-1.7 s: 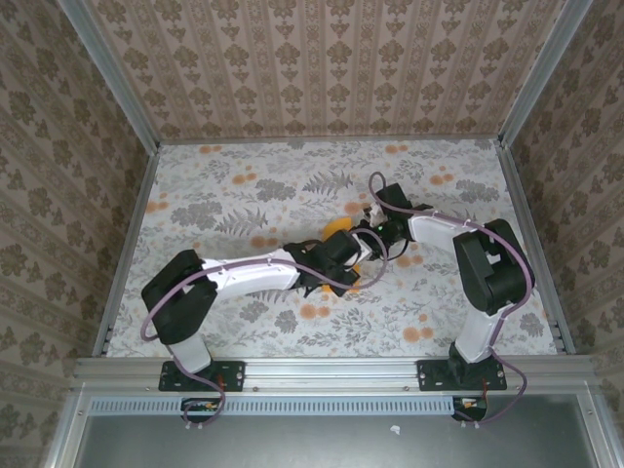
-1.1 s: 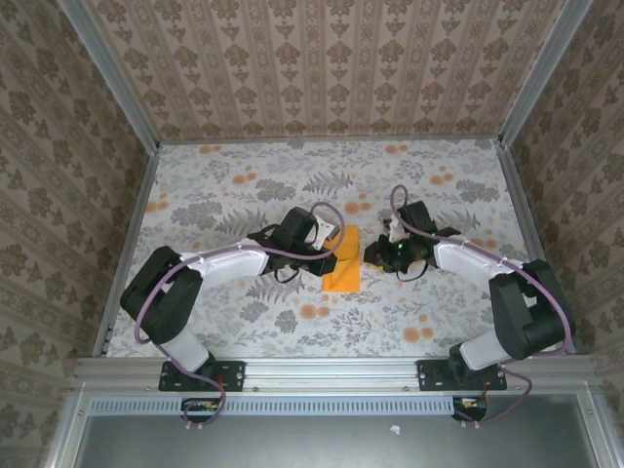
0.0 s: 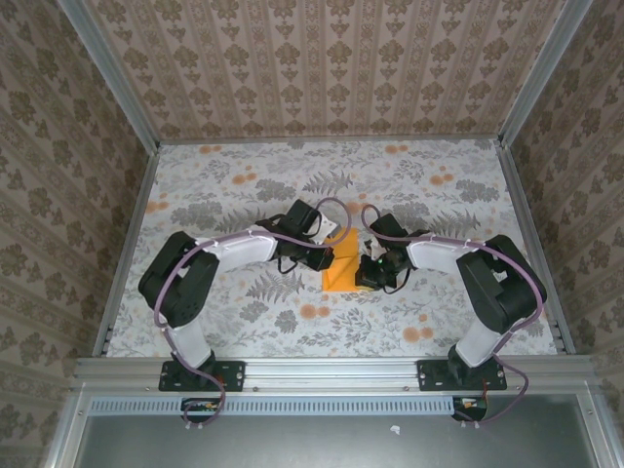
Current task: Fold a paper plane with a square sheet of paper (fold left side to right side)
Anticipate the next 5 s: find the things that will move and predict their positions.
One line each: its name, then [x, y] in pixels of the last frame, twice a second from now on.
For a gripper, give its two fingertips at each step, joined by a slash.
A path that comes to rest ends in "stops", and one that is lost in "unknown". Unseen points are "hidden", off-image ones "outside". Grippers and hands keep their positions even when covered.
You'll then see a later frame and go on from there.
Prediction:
robot's left gripper: [330, 262]/[330, 262] [326, 261]/[326, 261] [326, 261]/[326, 261] [326, 261]/[326, 261] [327, 260]/[327, 260] [327, 261]/[327, 261] [329, 260]/[329, 260] [329, 261]/[329, 261] [329, 261]/[329, 261] [330, 261]/[330, 261] [321, 247]/[326, 250]
robot's right gripper: [357, 287]/[358, 287] [357, 287]/[358, 287] [357, 287]/[358, 287] [357, 287]/[358, 287] [357, 287]/[358, 287] [357, 287]/[358, 287] [356, 273]/[357, 274] [338, 257]/[338, 257] [339, 260]/[340, 261] [345, 265]/[345, 266] [345, 266]/[345, 266]

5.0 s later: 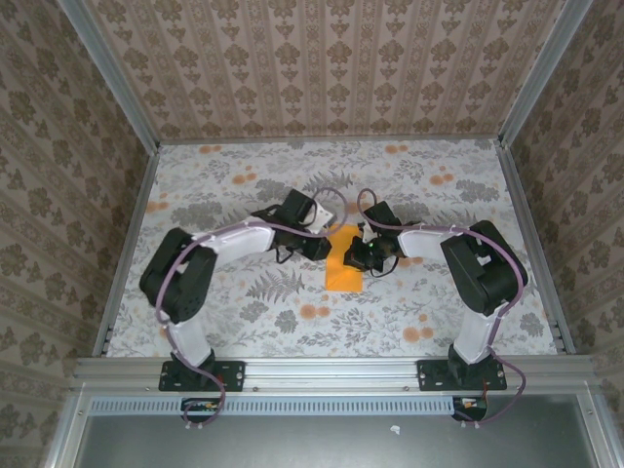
robot's left gripper: [322, 249]/[327, 252] [326, 272]/[329, 272] [341, 283]/[344, 284] [334, 286]/[337, 287] [332, 285]/[334, 286] [331, 276]/[333, 276] [327, 282]/[329, 282] stops

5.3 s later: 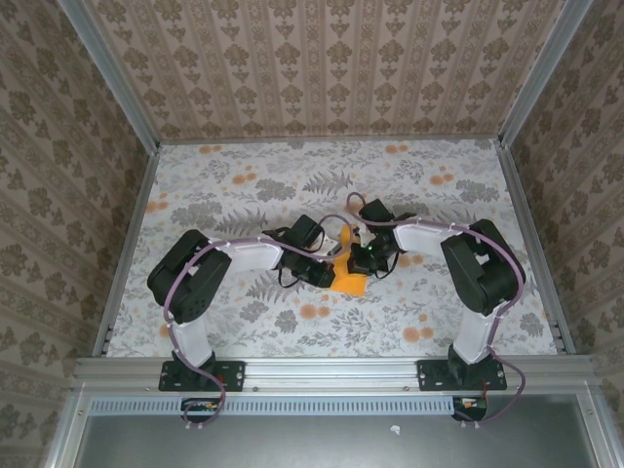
robot's left gripper: [330, 283]/[330, 283] [331, 282]/[331, 282] [331, 281]/[332, 281] [330, 280]/[331, 281] [341, 277]/[342, 277] [342, 279]/[342, 279] [340, 281]/[340, 281] [333, 281]/[333, 281] [322, 283]/[322, 283] [316, 263]/[324, 265] [341, 253]/[349, 256]
robot's right gripper: [351, 273]/[351, 273] [366, 266]/[366, 266] [374, 253]/[374, 253] [356, 269]/[356, 269] [357, 269]/[357, 269] [358, 269]/[358, 269] [358, 269]/[358, 269] [359, 269]/[359, 269] [359, 269]/[359, 269] [365, 243]/[378, 246] [369, 256]/[390, 262]

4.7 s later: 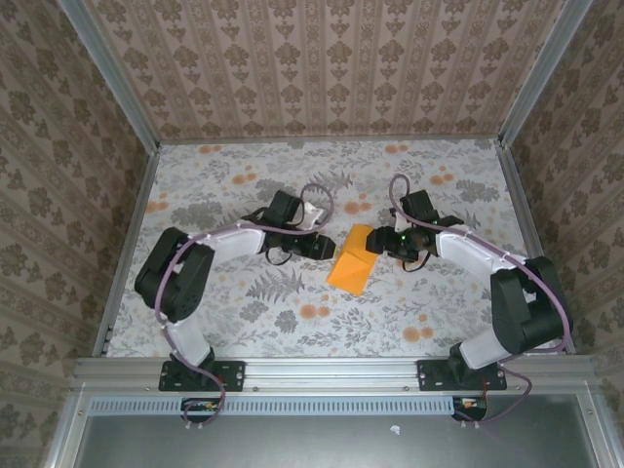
orange paper sheet: [354, 259] [355, 259] [354, 259] [353, 255] [345, 189] [324, 182] [326, 182] [327, 185] [310, 214] [296, 246] [316, 261]
robot's left gripper: [326, 251]/[335, 254] [346, 255]/[347, 255] [339, 250]/[339, 250] [322, 246]/[333, 247] [291, 197]/[305, 196] [310, 182]/[312, 181] [314, 183]/[315, 183] [311, 187]/[311, 187] [305, 224]/[306, 224] [303, 248]/[303, 248] [323, 260]/[334, 264]
robot's right gripper: [368, 248]/[387, 253] [367, 255]/[389, 263] [353, 254]/[369, 263] [353, 256]/[353, 256] [348, 194]/[348, 194] [328, 189]/[329, 189] [329, 191]/[329, 191] [347, 190]/[355, 190] [407, 208]/[444, 214] [428, 213]/[468, 220] [426, 215]/[466, 222]

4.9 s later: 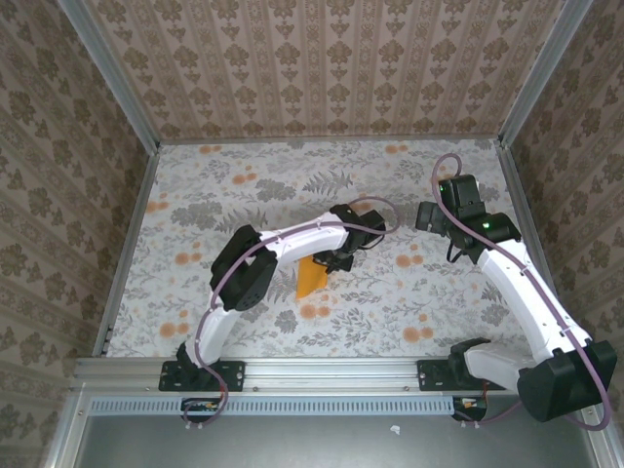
robot's left gripper: [320, 261]/[325, 263] [319, 245]/[340, 248] [294, 255]/[312, 250] [308, 258]/[310, 257] [309, 258]/[310, 258] [307, 259]/[311, 258] [292, 251]/[299, 248] [317, 245]/[320, 244] [320, 251]/[321, 251] stops
robot's right gripper: [428, 215]/[468, 221] [397, 222]/[428, 227] [345, 250]/[374, 246] [321, 306]/[344, 277] [315, 305]/[327, 279] [314, 287]/[314, 287] [318, 290]/[318, 290] [315, 291]/[315, 291] [323, 283]/[323, 283] [334, 272]/[334, 272] [336, 270]/[336, 270]

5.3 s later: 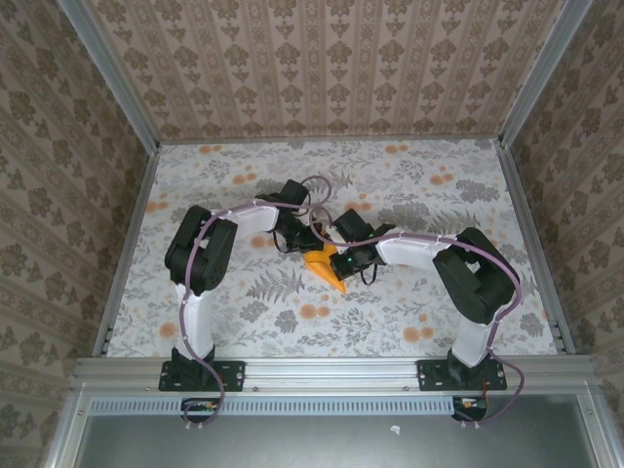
robot's left gripper: [321, 251]/[321, 251] [321, 251]/[321, 251] [322, 252]/[322, 252] [322, 252]/[322, 252] [322, 252]/[322, 252] [321, 251]/[321, 251] [315, 239]/[320, 239] [312, 246]/[314, 246] [323, 260]/[324, 260] [318, 269]/[319, 269] [318, 270]/[318, 270]

